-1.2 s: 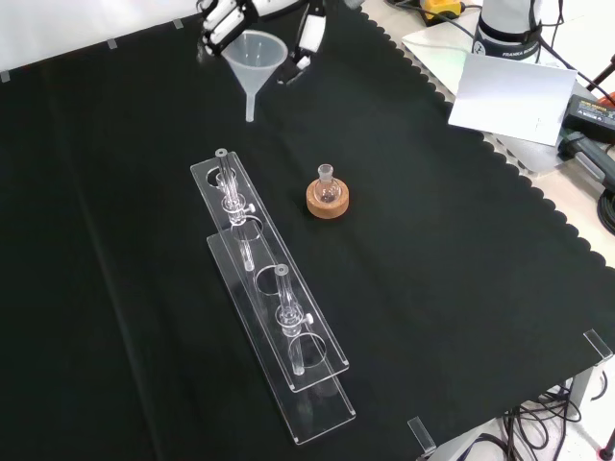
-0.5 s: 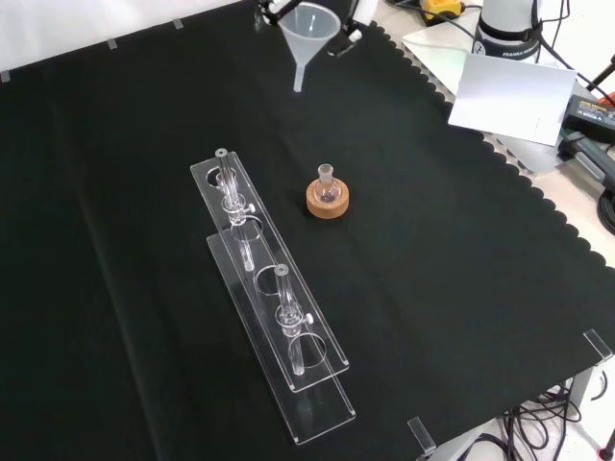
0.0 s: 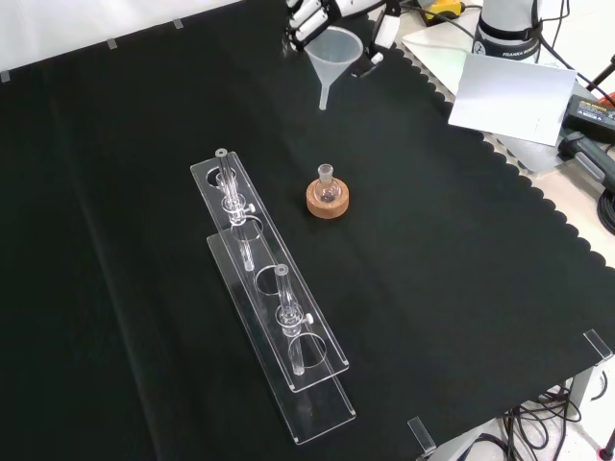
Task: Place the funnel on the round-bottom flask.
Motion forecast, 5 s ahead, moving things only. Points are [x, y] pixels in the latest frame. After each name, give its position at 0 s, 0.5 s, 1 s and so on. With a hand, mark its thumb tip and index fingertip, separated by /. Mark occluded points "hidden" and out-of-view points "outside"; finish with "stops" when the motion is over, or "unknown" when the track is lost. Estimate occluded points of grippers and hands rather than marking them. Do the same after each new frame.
translucent plastic funnel: [332, 60] [333, 84] [334, 109] [332, 119] [332, 126] [331, 130] [329, 133] [328, 134] [326, 138] [325, 144] [323, 150]
white five-fingered robot hand: [356, 74]/[296, 51] [357, 97]/[298, 79] [357, 121]/[301, 108] [354, 131]/[299, 119] [354, 137]/[298, 128] [351, 143]/[296, 132] [349, 145]/[295, 135] [347, 147]/[293, 138] [345, 151]/[292, 142] [344, 156]/[291, 148] [342, 161]/[290, 154]

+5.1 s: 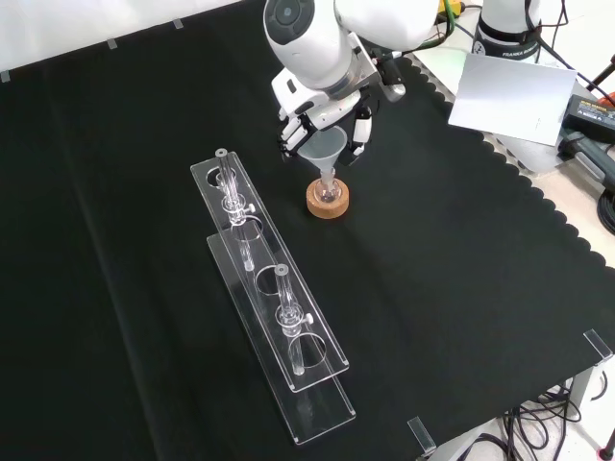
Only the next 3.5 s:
white five-fingered robot hand: [342, 162]/[290, 156] [347, 161]/[294, 154] [349, 159]/[296, 154] [350, 160]/[293, 155] [356, 162]/[294, 158] [362, 165]/[298, 161] [372, 170]/[295, 155] [371, 153]/[287, 129]

